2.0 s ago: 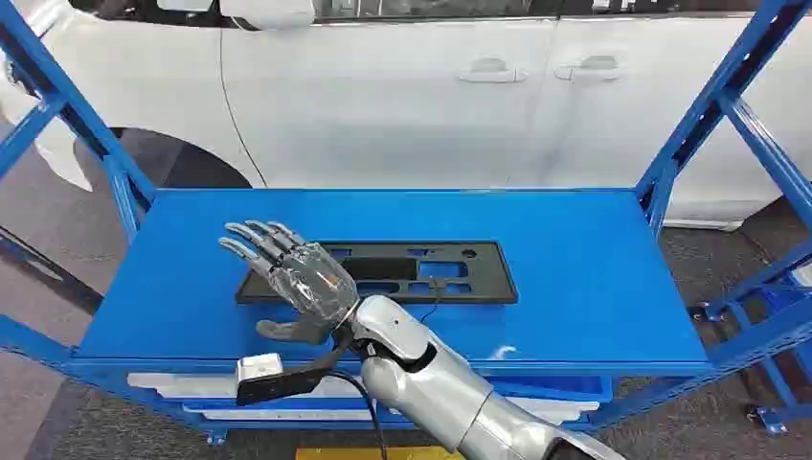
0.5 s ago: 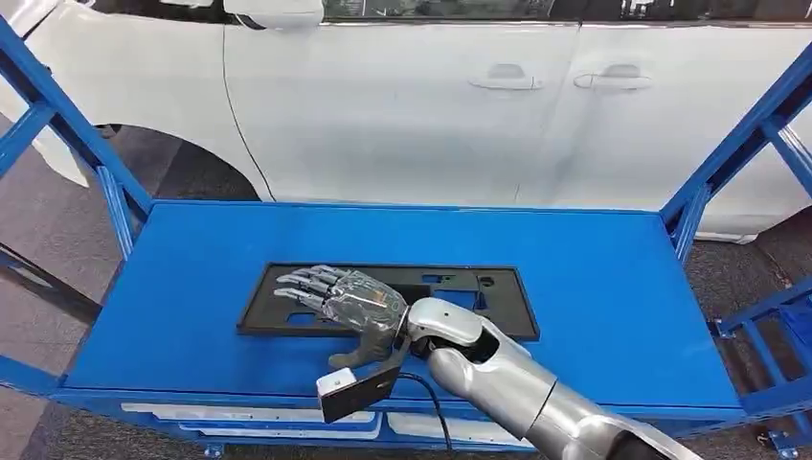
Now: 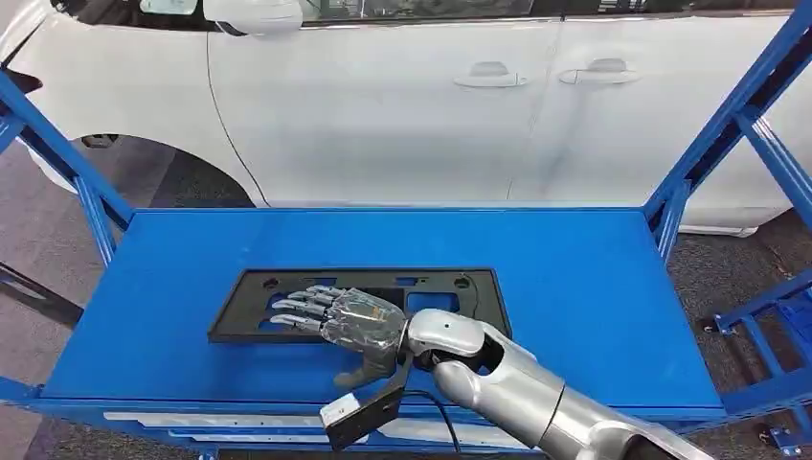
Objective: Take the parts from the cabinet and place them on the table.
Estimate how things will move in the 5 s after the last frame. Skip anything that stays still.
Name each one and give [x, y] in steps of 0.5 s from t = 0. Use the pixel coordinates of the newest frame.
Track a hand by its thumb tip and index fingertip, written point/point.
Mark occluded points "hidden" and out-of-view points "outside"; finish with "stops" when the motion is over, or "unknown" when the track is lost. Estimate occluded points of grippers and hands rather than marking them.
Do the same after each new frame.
black plastic license plate holder: [362, 305] [378, 305] [354, 308] [360, 308] [366, 308] [372, 309] [363, 311] [363, 308] [367, 290] [381, 279] [400, 255]
right robot hand: [336, 380]/[272, 319] [336, 407]/[266, 353] [301, 413]/[239, 358] [294, 398]/[238, 337] [288, 382]/[238, 315] [282, 367]/[237, 294] [288, 374]/[235, 314] [301, 360]/[254, 308] [332, 316]/[304, 268] [352, 303]/[338, 267] [370, 288]/[361, 253]

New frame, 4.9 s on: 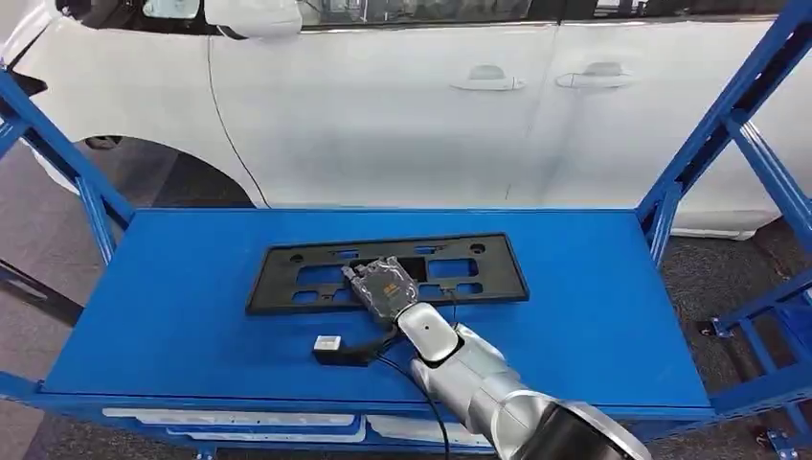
black plastic license plate holder: [387, 273] [450, 182] [476, 172] [387, 203] [376, 227] [410, 234] [447, 258] [461, 261] [454, 286] [471, 272] [483, 262]
right robot hand: [357, 300]/[345, 268] [422, 240]/[423, 193] [473, 274]/[434, 227] [435, 301]/[401, 253] [430, 308]/[399, 261] [460, 318]/[422, 268] [490, 332]/[445, 287] [495, 329]/[450, 285] [493, 347]/[446, 303] [493, 336]/[449, 288] [499, 326]/[455, 279]

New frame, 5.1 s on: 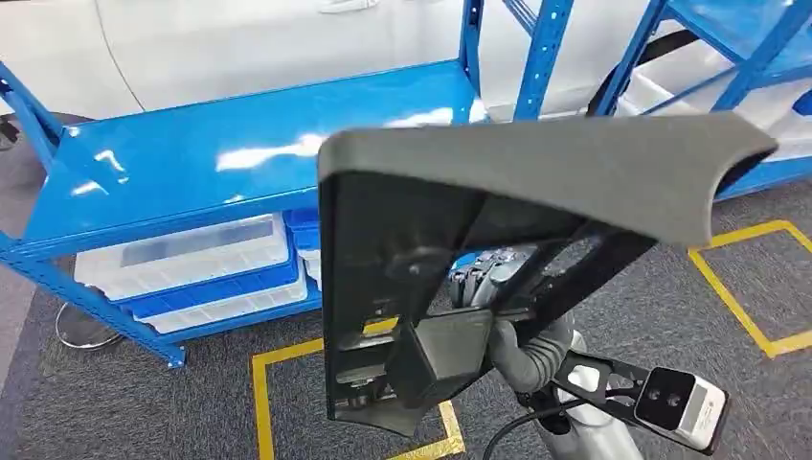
black plastic license plate holder: [485, 260] [514, 315] [537, 349] [527, 315] [516, 268] [472, 258] [453, 267] [482, 269] [488, 292] [482, 313] [488, 295]
right robot hand: [500, 324]/[457, 278] [517, 367]/[476, 328] [541, 389]/[507, 362] [533, 366]/[495, 328] [523, 330]/[484, 285] [497, 318]/[467, 274] [486, 320]/[462, 278] [507, 319]/[485, 281] [516, 338]/[492, 296] [515, 357]/[490, 315] [519, 338]/[492, 296]

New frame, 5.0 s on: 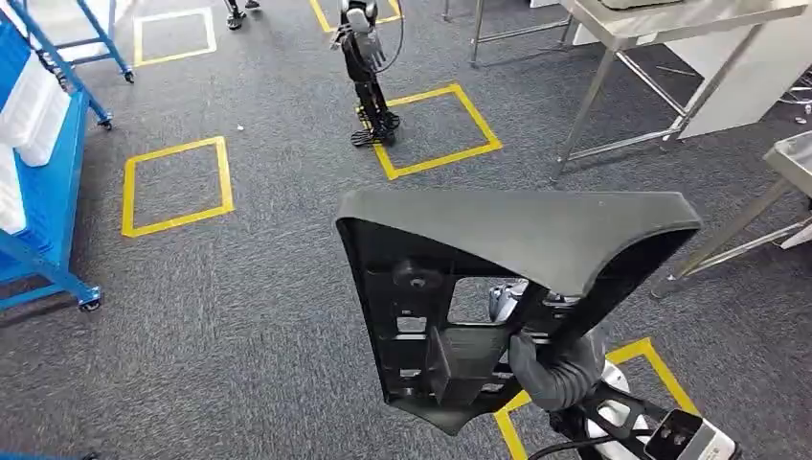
black plastic license plate holder: [488, 295] [467, 290] [459, 290] [467, 302] [495, 333] [488, 311] [473, 308] [454, 311] [453, 316] [456, 323] [442, 385]
right robot hand: [519, 338]/[492, 296] [509, 328]/[482, 287] [500, 329]/[477, 290] [500, 341]/[475, 311] [507, 379]/[482, 344] [511, 353]/[487, 319] [504, 344]/[479, 322] [497, 342]/[471, 315] [499, 343]/[473, 316] [503, 344]/[479, 319] [505, 342]/[481, 299]

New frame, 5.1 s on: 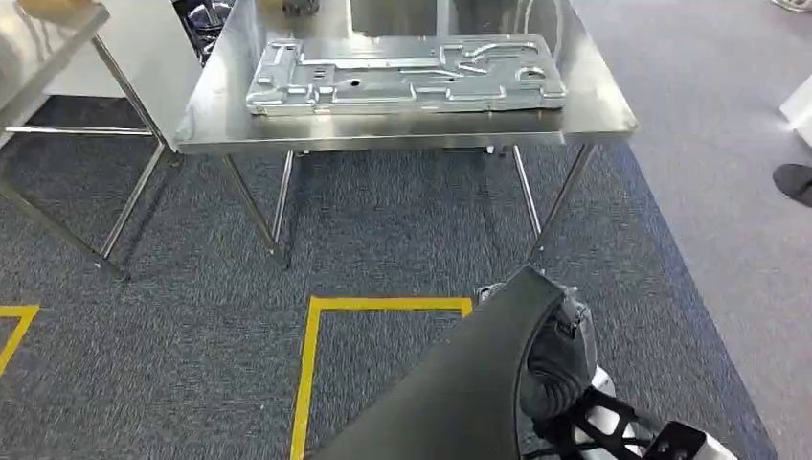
black plastic license plate holder: [438, 400] [450, 400] [409, 353] [389, 353] [369, 353] [375, 332] [465, 237] [594, 102] [573, 102] [567, 99] [539, 95]
right robot hand: [505, 342]/[481, 294] [504, 342]/[480, 294] [497, 323]/[485, 274] [494, 320]/[487, 270] [490, 318]/[488, 266] [501, 310]/[500, 254] [534, 197]/[537, 157] [577, 18]/[587, 3] [539, 21]/[545, 2] [521, 19]/[524, 3] [482, 22]/[477, 0]

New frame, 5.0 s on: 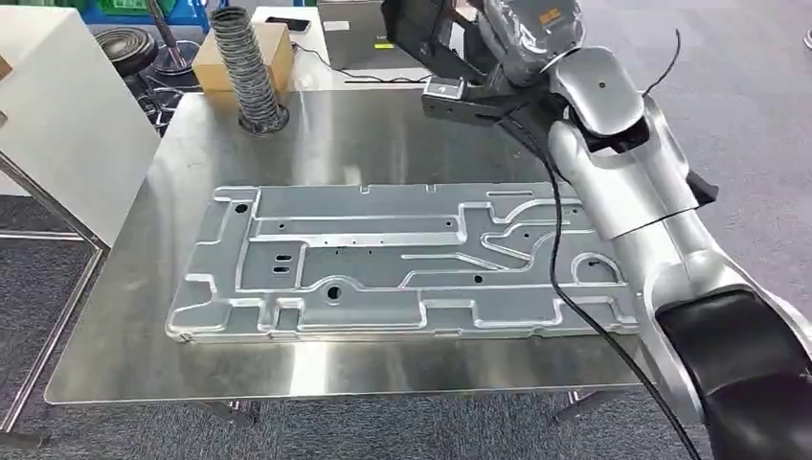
black plastic license plate holder: [539, 95] [444, 165] [423, 213] [424, 221] [426, 221] [425, 222] [436, 207] [426, 177] [440, 152] [424, 127] [435, 109]
right robot hand: [482, 22]/[477, 0] [373, 135]/[345, 100] [360, 195]/[321, 141] [368, 140]/[348, 68] [475, 123]/[518, 37] [680, 230]/[810, 148] [719, 387]/[810, 366] [763, 388]/[810, 405] outside outside outside

